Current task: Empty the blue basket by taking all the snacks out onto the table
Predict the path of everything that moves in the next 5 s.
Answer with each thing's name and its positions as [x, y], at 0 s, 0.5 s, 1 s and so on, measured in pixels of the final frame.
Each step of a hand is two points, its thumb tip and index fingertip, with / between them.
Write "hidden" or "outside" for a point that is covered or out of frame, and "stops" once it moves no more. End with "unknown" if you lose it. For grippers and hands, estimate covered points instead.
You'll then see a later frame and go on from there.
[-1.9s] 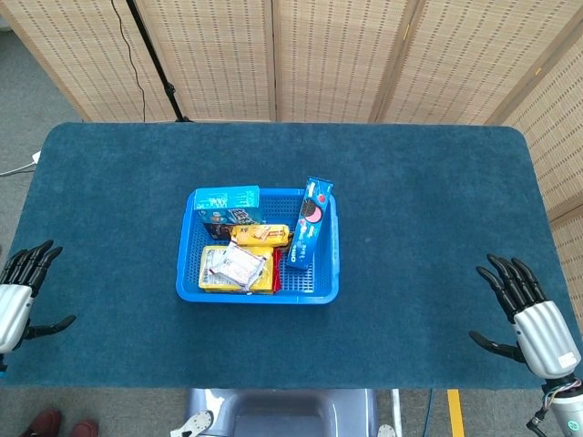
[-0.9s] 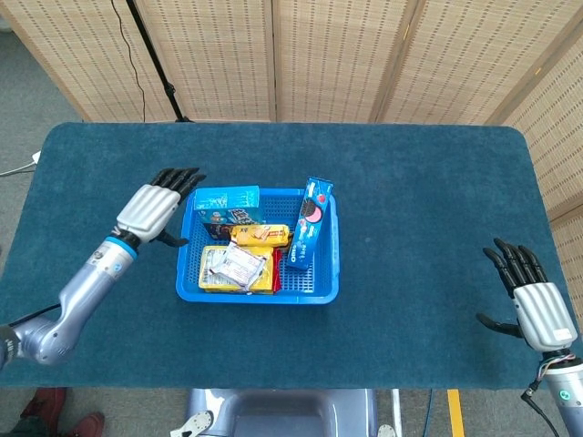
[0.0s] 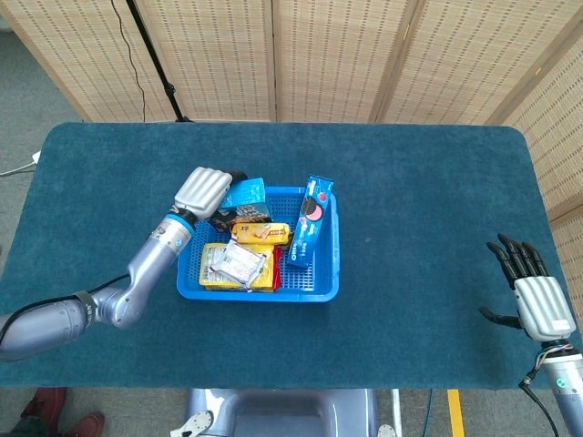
blue chocolate chip cookie box: [238, 205] [164, 172] [139, 185] [151, 199] stops
long blue Oreo box: [310, 221] [310, 221] [310, 221] [310, 221] [310, 221] [310, 221] [310, 221] [310, 216] [314, 205] [342, 198] [403, 200]
left robot hand: [224, 222]/[246, 177] [149, 189]/[152, 142] [107, 203]/[100, 138] [100, 241]/[86, 169] [86, 268]/[69, 198] [83, 267]/[66, 197] [84, 263]/[67, 195] [83, 261]/[65, 193] [85, 263]/[67, 195] [87, 269]/[71, 199] [88, 273]/[74, 204]
right robot hand: [480, 310]/[487, 244] [472, 315]/[476, 250] [463, 304]/[464, 239] [435, 268]/[434, 200] [396, 221]/[399, 156] [363, 197]/[369, 143] [334, 203]/[338, 155] [317, 197]/[321, 159] [320, 181]/[321, 155] [349, 175]/[349, 146] [407, 178]/[411, 150]

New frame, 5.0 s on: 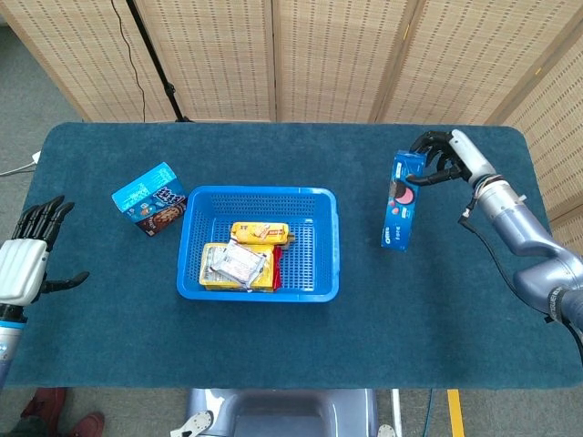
long blue Oreo box: [403, 200] [384, 204] stops
small white snack packet: [239, 264] [239, 264] [239, 264] [239, 264] [239, 264] [239, 259] [212, 251] [147, 279] [142, 298] stops
left robot hand: [88, 273]/[74, 204] [118, 278]/[118, 210] [167, 284]/[191, 220] [204, 286]/[237, 229] [230, 283]/[263, 229] [237, 271]/[255, 244] [212, 265]/[228, 236] [145, 296]/[161, 260] [139, 313]/[159, 254] [192, 275]/[212, 213] [234, 254]/[256, 195]
right robot hand: [407, 178]/[411, 150] [414, 218]/[414, 150] [443, 269]/[441, 200] [465, 297]/[472, 231] [473, 297]/[487, 229] [472, 298]/[485, 229] [470, 302]/[482, 233] [467, 306]/[477, 238] [468, 307]/[479, 239] [470, 304]/[482, 235] [470, 300]/[482, 232]

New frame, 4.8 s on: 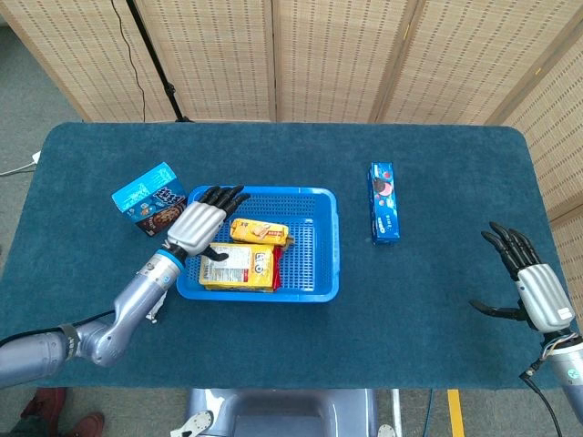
yellow biscuit pack: [261, 233] [261, 233] [260, 231] [259, 230] [256, 215] [235, 216] [146, 245] [135, 268] [137, 273] stops
left robot hand: [228, 256]/[250, 196] [244, 251]/[266, 194] [250, 246]/[270, 197] [251, 245]/[264, 218] [252, 228]/[260, 202] [228, 229]/[236, 203] [139, 258]/[146, 233] [148, 277]/[162, 214] [205, 281]/[231, 222] [227, 287]/[255, 232] [236, 283]/[259, 238]

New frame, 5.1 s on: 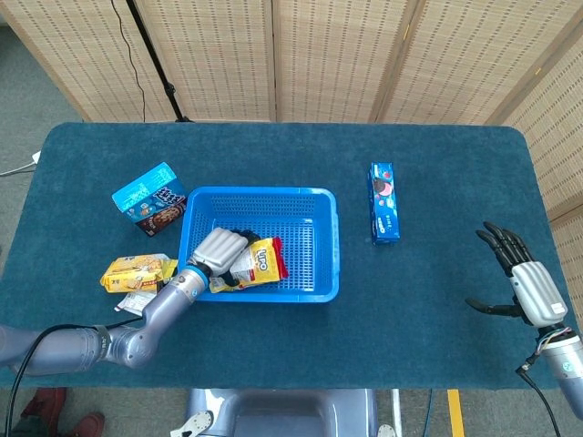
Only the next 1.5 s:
yellow and red Lipo bag: [245, 265] [240, 253] [173, 247] [91, 264]
left robot hand: [238, 282]/[260, 239] [232, 271]/[251, 225] [166, 271]/[179, 220] [89, 285]/[91, 234]
right robot hand: [466, 300]/[476, 231] [463, 304]/[472, 235] [460, 310]/[467, 241] [458, 315]/[465, 245]

